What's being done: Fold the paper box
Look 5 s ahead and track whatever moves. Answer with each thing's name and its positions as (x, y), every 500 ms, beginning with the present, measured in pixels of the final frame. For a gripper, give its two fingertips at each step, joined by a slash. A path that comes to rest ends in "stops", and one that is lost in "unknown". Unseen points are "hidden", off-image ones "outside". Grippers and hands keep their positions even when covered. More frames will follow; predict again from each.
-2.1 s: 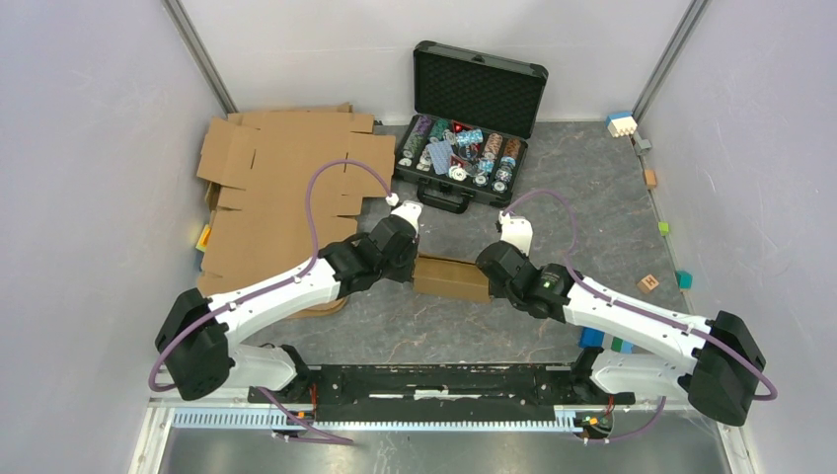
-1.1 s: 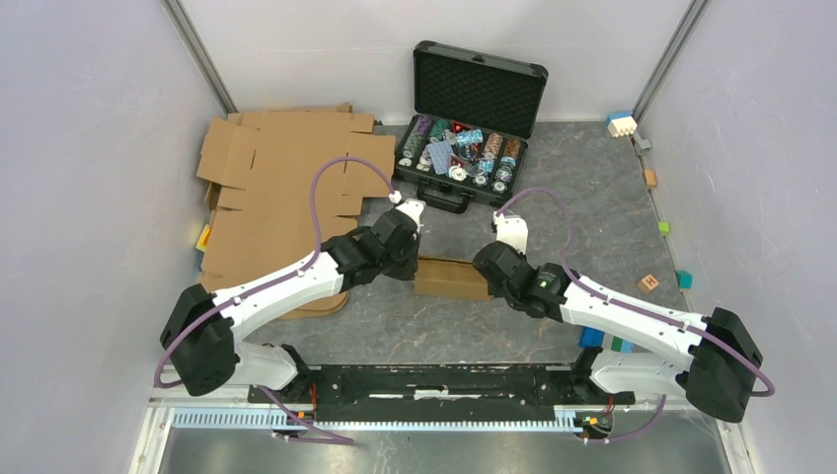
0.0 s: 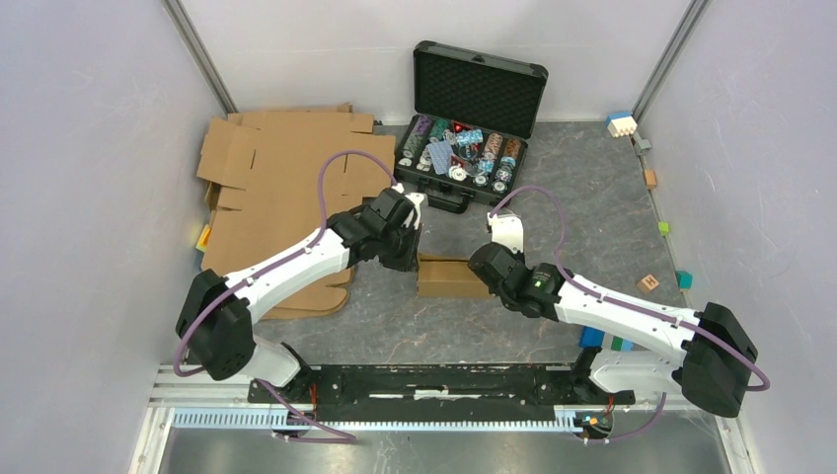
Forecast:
small brown cardboard box: (454, 278) (455, 278) (455, 279) (459, 280) (460, 280) (462, 283) (463, 286) (465, 289) (467, 292) stops
robot's right gripper: (500, 271)/(500, 271) (501, 271)/(501, 271) (501, 272)/(501, 272) (500, 276)/(506, 275) (481, 274)/(517, 262) (495, 254)/(517, 250) (504, 269)/(516, 267) (494, 266)/(511, 261) (475, 272)/(494, 261) (463, 275)/(475, 264) (460, 286)/(467, 277)

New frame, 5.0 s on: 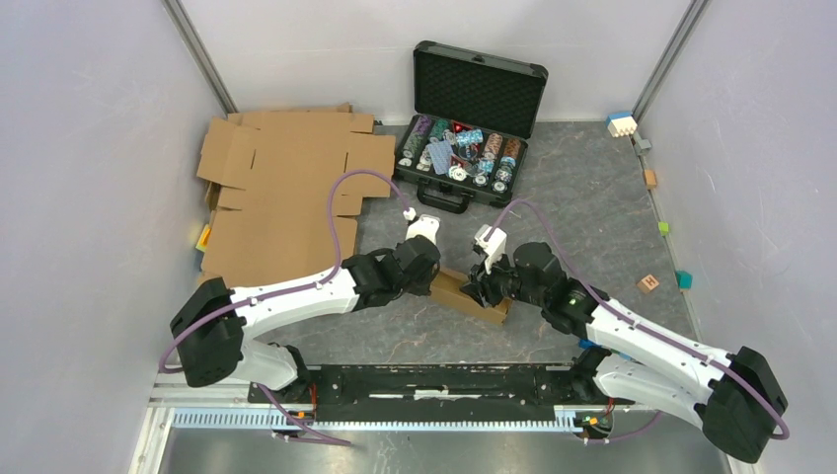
robot's left gripper: (425, 277)/(431, 278) (421, 283)/(432, 287) (414, 268)/(425, 271) (422, 260)/(437, 264) (427, 273)/(431, 275) (418, 277)/(429, 280) (427, 269)/(429, 270) (425, 276)/(425, 276) (433, 262)/(433, 262) (435, 275)/(435, 275) (436, 275)/(436, 275)
robot's right gripper: (459, 288)/(466, 278) (459, 288)/(465, 281) (460, 286)/(465, 279) (460, 287)/(465, 280) (459, 288)/(465, 281) (459, 291)/(465, 283) (459, 292)/(465, 283) (459, 292)/(466, 282) (459, 292)/(466, 282) (457, 294)/(467, 281) (476, 273)/(481, 268)

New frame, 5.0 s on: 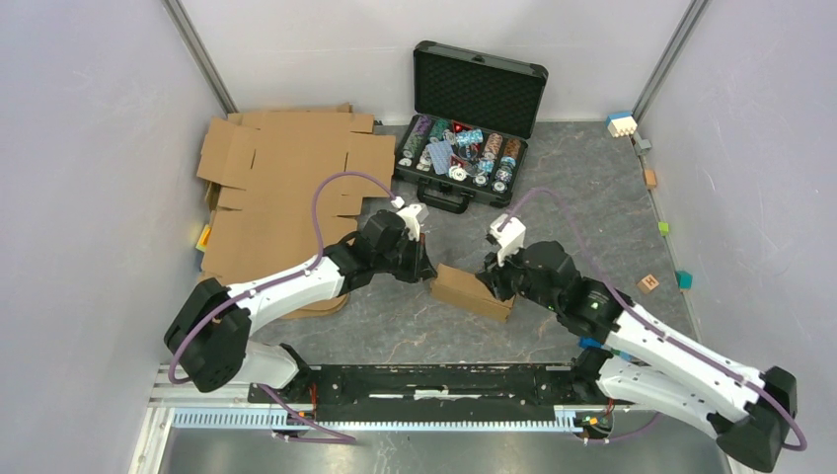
small brown cardboard box: (472, 292) (473, 292) (473, 292) (472, 291) (473, 290) (483, 284) hidden hidden (612, 209) (626, 217) (633, 222)
robot's left gripper: (436, 275)/(436, 275) (436, 274)/(436, 274) (436, 275)/(436, 275) (433, 276)/(433, 276) (421, 268)/(421, 268) (390, 270)/(398, 272) stops
robot's right gripper: (477, 272)/(481, 269) (506, 291)/(506, 291) (507, 281)/(507, 281) (490, 295)/(508, 284) (464, 301)/(485, 271) (467, 295)/(478, 277) (510, 262)/(528, 249) (556, 217)/(570, 209) (599, 216)/(611, 207) (617, 211)/(636, 194) (595, 198)/(607, 178)

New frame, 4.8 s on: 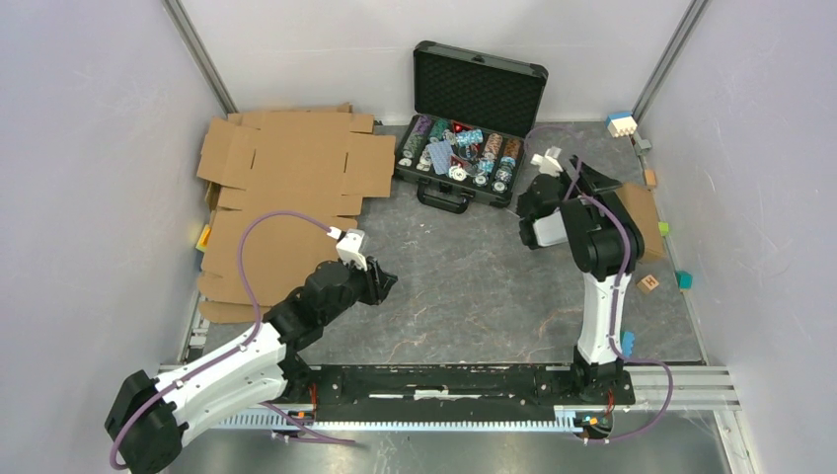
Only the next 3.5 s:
robot's left gripper: (386, 273)/(395, 275) (385, 273)/(395, 275) (380, 271)/(391, 273) (363, 268)/(393, 274) (348, 256)/(383, 258) (335, 242)/(370, 243) (284, 234)/(318, 225) (294, 226)/(326, 221)
robot's right gripper: (607, 199)/(621, 180) (565, 178)/(591, 169) (498, 208)/(533, 200) (504, 254)/(536, 248) (512, 263)/(543, 263) (529, 253)/(564, 253) (557, 228)/(596, 228) (568, 225)/(608, 229)

